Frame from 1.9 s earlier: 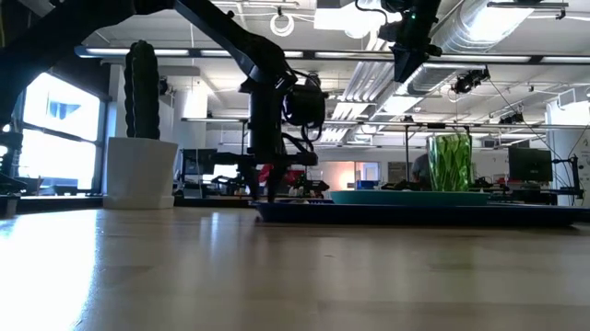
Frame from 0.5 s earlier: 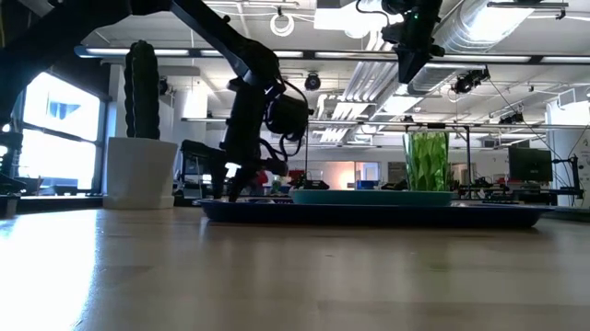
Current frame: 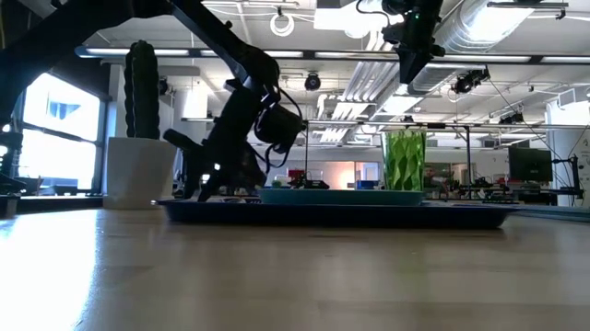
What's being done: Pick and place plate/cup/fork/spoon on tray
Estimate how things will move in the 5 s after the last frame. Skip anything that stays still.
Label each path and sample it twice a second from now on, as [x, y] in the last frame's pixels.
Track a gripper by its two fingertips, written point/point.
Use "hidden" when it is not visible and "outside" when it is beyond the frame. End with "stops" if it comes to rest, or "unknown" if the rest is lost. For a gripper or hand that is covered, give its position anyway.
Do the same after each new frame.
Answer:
robot's left gripper: [187, 200]/[194, 204] [187, 201]/[195, 205] [189, 198]/[197, 201] [191, 192]/[198, 196] [193, 183]/[200, 186] [211, 129]/[217, 130] [216, 92]/[221, 92] [215, 85]/[218, 85] [209, 67]/[212, 66] stops
robot's right gripper: [402, 84]/[406, 85] [402, 84]/[406, 85] [402, 84]/[406, 85] [402, 84]/[406, 85] [404, 84]/[407, 85] [411, 83]/[416, 85] [389, 58]/[394, 61] [385, 18]/[392, 23] [476, 69]/[484, 70] [536, 140]/[549, 140] [554, 205]/[568, 205]

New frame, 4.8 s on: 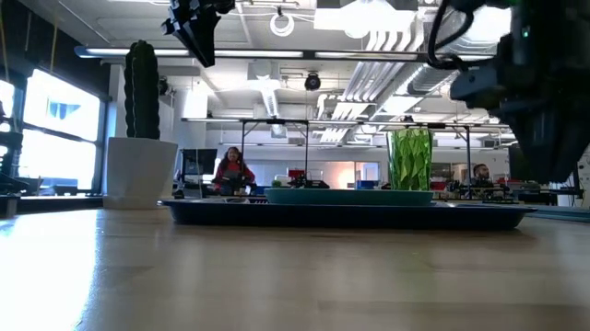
robot's left gripper: [209, 66]/[212, 65] [209, 66]/[213, 65] [209, 66]/[213, 65] [209, 67]/[212, 65] [209, 67]/[212, 65] [207, 50]/[210, 47] [197, 17]/[198, 11] [186, 10]/[184, 2] [162, 38]/[158, 28] [139, 49]/[134, 40] [146, 70]/[142, 61]
robot's right gripper: [545, 184]/[558, 185] [553, 218]/[567, 217] [539, 224]/[553, 224] [529, 223]/[543, 222] [537, 223]/[552, 222] [510, 186]/[525, 187] [411, 90]/[421, 93] [366, 37]/[373, 42] [359, 15]/[365, 21] outside/[361, 0] outside

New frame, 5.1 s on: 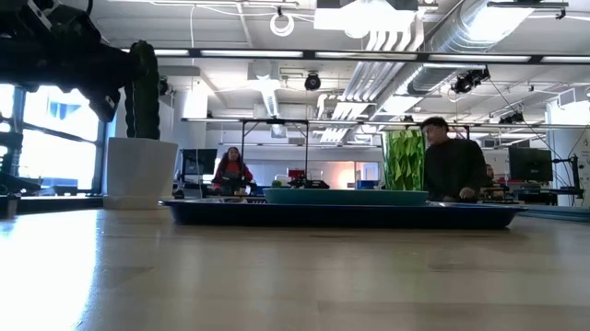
robot's right gripper: outside outside outside/[461, 5] [479, 39]/[472, 50] [486, 65]/[477, 74] [480, 79]/[472, 87] stops

